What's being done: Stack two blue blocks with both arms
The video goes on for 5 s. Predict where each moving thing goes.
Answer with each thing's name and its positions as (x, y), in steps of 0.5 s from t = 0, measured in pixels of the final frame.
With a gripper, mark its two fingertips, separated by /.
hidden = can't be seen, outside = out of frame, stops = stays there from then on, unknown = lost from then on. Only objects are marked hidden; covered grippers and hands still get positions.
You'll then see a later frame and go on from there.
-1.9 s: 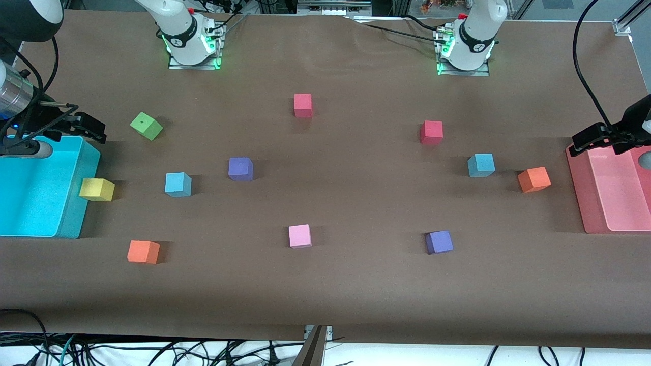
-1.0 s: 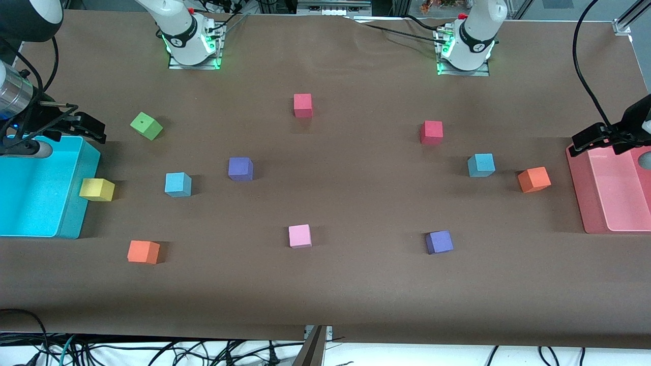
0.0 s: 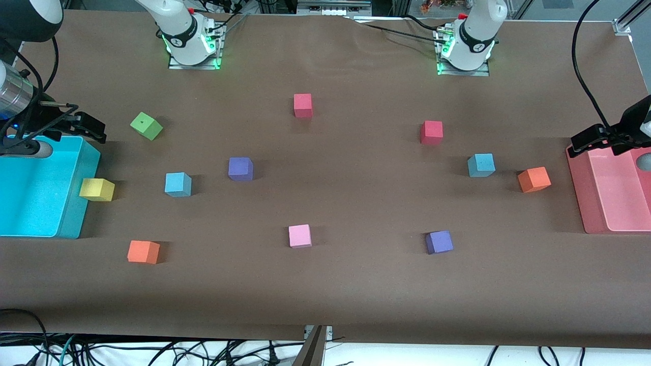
robot's right gripper: (62, 138)/(103, 140) (62, 138)/(103, 140) (62, 138)/(103, 140) (62, 138)/(103, 140) (62, 137)/(103, 140) (63, 137)/(103, 139) (96, 155)/(132, 155) (142, 185)/(172, 184) (156, 183)/(184, 182) stops

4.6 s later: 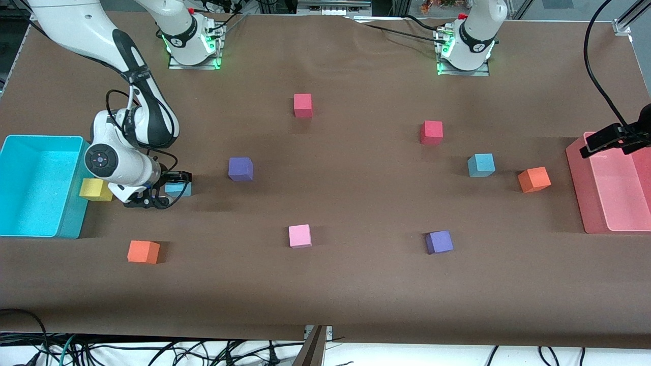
light blue block: (178, 184) (177, 185) (176, 186) (218, 180) (260, 175) (296, 169) (320, 163) (336, 159) stops
robot's left gripper: (583, 154)/(621, 150) (586, 154)/(624, 150) (593, 153)/(631, 148) (613, 153)/outside (615, 152)/outside (610, 154)/(648, 147) (589, 158)/(626, 153) (562, 159)/(599, 157) (557, 164)/(593, 161) (551, 169)/(587, 167) (539, 173)/(576, 172)
robot's right gripper: (160, 181)/(186, 180) (162, 181)/(185, 181) (168, 183)/(182, 182) (177, 185)/(191, 184) (231, 172)/(247, 172) (294, 163)/(309, 164) (324, 158)/(338, 159) (328, 156)/(342, 156) (329, 155)/(343, 155) (323, 155)/(348, 156) (324, 159)/(351, 160)

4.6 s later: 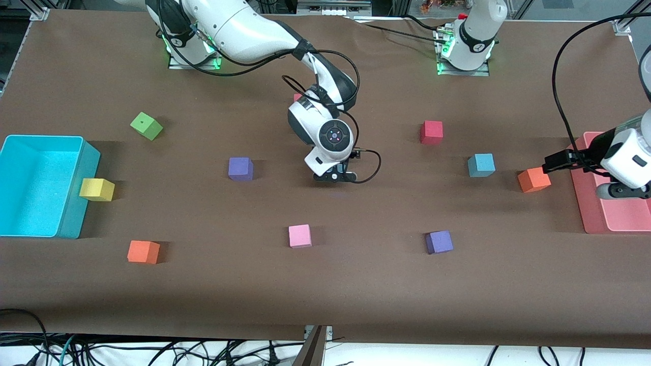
robot's left gripper: (545, 169)/(582, 167) (535, 175)/(572, 174) (522, 177)/(557, 177) (519, 174)/(554, 174) (517, 173)/(551, 173) (507, 177)/(540, 177) (501, 177)/(532, 176) (491, 176)/(519, 175) (484, 172)/(511, 172) (474, 165)/(501, 165) (471, 165)/(492, 165)
robot's right gripper: (323, 155)/(349, 156) (323, 161)/(350, 160) (312, 172)/(339, 159) (305, 174)/(325, 153) (304, 180)/(316, 156) (306, 175)/(315, 151) (312, 174)/(319, 148) stops

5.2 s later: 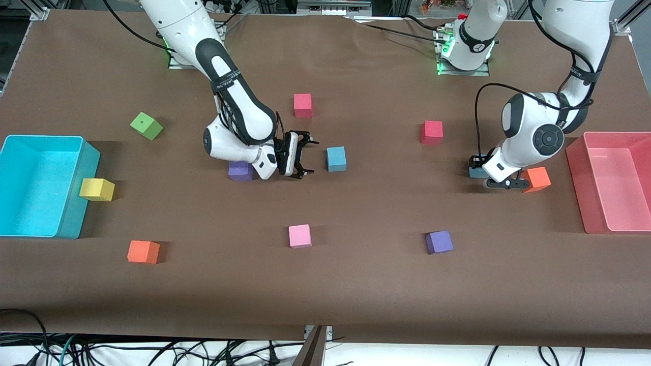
light blue block: (481, 165) (452, 160) (422, 156) (369, 152) hidden hidden hidden hidden (337, 149) stops
robot's left gripper: (473, 166)/(489, 166) (476, 167)/(492, 168) (440, 160)/(457, 162) (365, 147)/(382, 147) (335, 150)/(350, 148) (328, 149)/(343, 147) (329, 151)/(344, 148) (323, 152)/(349, 148) (339, 158)/(368, 153) (440, 157)/(475, 157) (513, 137)/(553, 139)
robot's right gripper: (313, 170)/(317, 144) (313, 170)/(317, 144) (313, 170)/(317, 144) (313, 170)/(317, 144) (313, 170)/(317, 144) (313, 170)/(317, 144) (313, 170)/(317, 144) (313, 170)/(317, 144) (313, 170)/(317, 144) (313, 170)/(317, 144) (273, 163)/(268, 135)

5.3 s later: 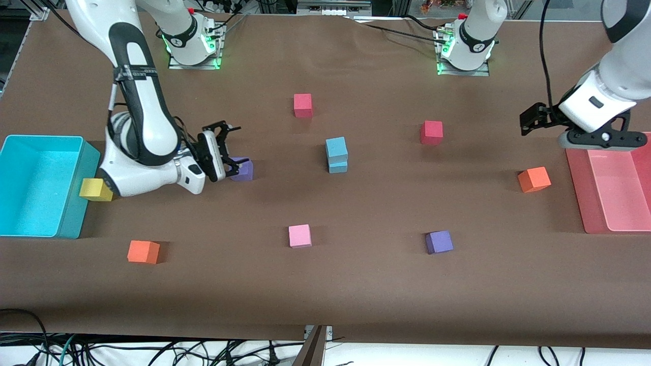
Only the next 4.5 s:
robot's left gripper: (525, 131)/(565, 133) (529, 129)/(568, 131) (534, 135)/(575, 137) (536, 136)/(577, 137) (538, 135)/(579, 137) (540, 134)/(579, 135) (536, 133)/(575, 134) stops
robot's right gripper: (246, 158)/(238, 129) (217, 156)/(212, 126) (186, 144)/(194, 113) (129, 146)/(153, 122) (95, 150)/(124, 130) (80, 142)/(117, 128) (63, 132)/(103, 133) (56, 125)/(95, 129) (43, 129)/(83, 131) (45, 131)/(85, 132)

